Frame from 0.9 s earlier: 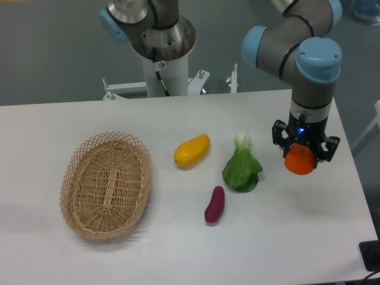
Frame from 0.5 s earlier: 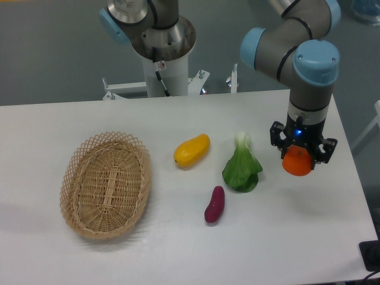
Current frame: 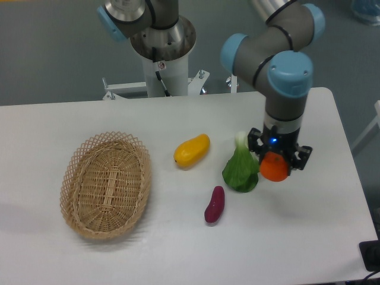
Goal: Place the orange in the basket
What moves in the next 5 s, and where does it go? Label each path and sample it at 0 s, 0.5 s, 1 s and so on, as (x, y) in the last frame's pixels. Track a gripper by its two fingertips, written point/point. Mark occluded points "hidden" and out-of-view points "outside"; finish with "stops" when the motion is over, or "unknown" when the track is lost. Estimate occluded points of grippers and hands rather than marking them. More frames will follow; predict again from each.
orange: (274, 167) (243, 176) (189, 185) (135, 189) (118, 191) (112, 192) stops
gripper: (289, 171)/(267, 162) (256, 181)/(234, 173) (204, 190)/(184, 181) (140, 193)/(122, 182) (115, 190)/(98, 178) (112, 188)/(89, 170) (135, 198)/(108, 182) (194, 196)/(163, 183) (213, 189)/(183, 174) (208, 196)/(178, 181) (201, 201)/(172, 183)

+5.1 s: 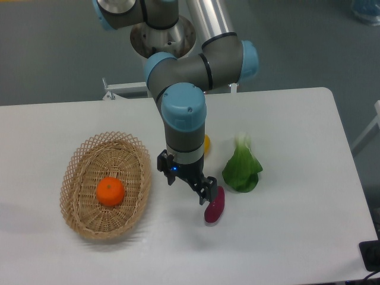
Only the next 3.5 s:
gripper: (201, 201)/(172, 183) (202, 202)/(173, 184) (201, 201)/(171, 183) (201, 200)/(172, 182) (201, 200)/(172, 182) (203, 200)/(173, 183) (211, 202)/(181, 185) (210, 200)/(180, 183)

